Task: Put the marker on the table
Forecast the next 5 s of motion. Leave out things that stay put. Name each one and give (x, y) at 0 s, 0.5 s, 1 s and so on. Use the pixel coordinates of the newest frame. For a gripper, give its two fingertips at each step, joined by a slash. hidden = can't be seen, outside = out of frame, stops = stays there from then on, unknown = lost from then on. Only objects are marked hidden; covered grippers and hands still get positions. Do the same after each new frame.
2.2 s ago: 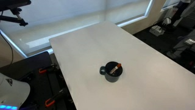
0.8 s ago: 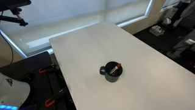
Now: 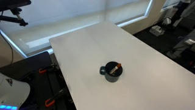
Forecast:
gripper: outside outside (66, 3)/outside (67, 4)/outside outside outside outside outside outside (107, 7)/outside (110, 8)/outside

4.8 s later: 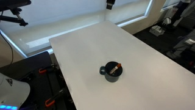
gripper: (109, 8)/outside (110, 8)/outside (114, 25)/(120, 11) (119, 30)/(124, 17) (120, 37)/(126, 25) (116, 49)/(122, 39) (116, 50)/(122, 40) (120, 55)/(127, 45) (121, 57)/(128, 47) (119, 60)/(126, 51) (119, 62)/(125, 52)

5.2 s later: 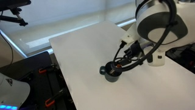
gripper: (118, 63)/(125, 53) (118, 66)/(125, 56) (118, 66)/(125, 57) (117, 68)/(123, 59) (117, 68)/(123, 60) (118, 66)/(119, 63) (117, 67)/(120, 63) (116, 68)/(122, 60) (116, 67)/(122, 57) (117, 67)/(121, 61) (116, 68)/(120, 63)

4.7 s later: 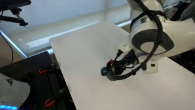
gripper: (117, 67)/(120, 63) (116, 69)/(121, 62) (117, 68)/(123, 59) (115, 67)/(121, 57) (115, 66)/(120, 57) (112, 63)/(117, 54) (110, 63)/(116, 53) (110, 61)/(115, 51) (108, 58)/(113, 48) (108, 59)/(112, 48) (106, 53)/(110, 42)

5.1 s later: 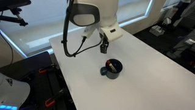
gripper: (106, 53)/(110, 42) (106, 54)/(110, 43) (106, 55)/(110, 44) (107, 57)/(111, 45) (107, 57)/(111, 46) (104, 61)/(108, 49) (99, 63)/(103, 52) (101, 63)/(105, 51) (104, 63)/(109, 50) (106, 64)/(111, 51) (107, 65)/(113, 52)

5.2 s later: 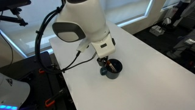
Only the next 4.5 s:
white marker with orange cap: (112, 66) (112, 66) (112, 66) (113, 65) (113, 65) (114, 61) (112, 55) (106, 50) (100, 51) (100, 52)
gripper: (107, 65)/(113, 53) (108, 66)/(113, 55) (110, 65)/(112, 59) (110, 64)/(111, 61) (111, 63)/(111, 61) (110, 60)/(111, 57) (108, 52)/(108, 49) (103, 48)/(103, 45) (96, 49)/(95, 47) (98, 50)/(97, 48)

